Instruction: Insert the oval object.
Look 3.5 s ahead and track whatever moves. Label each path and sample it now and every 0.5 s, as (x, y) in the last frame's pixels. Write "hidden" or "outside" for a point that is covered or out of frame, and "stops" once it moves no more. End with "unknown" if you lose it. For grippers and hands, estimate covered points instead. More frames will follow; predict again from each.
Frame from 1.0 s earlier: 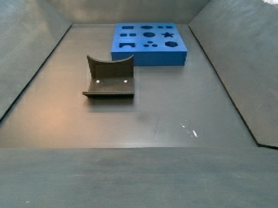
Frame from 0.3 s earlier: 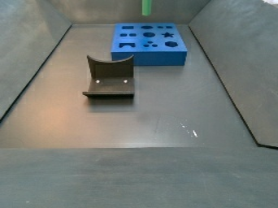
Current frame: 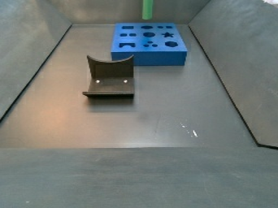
green oval peg: (148, 9) (149, 9) (149, 10) (149, 10) (149, 12) (148, 13) stops

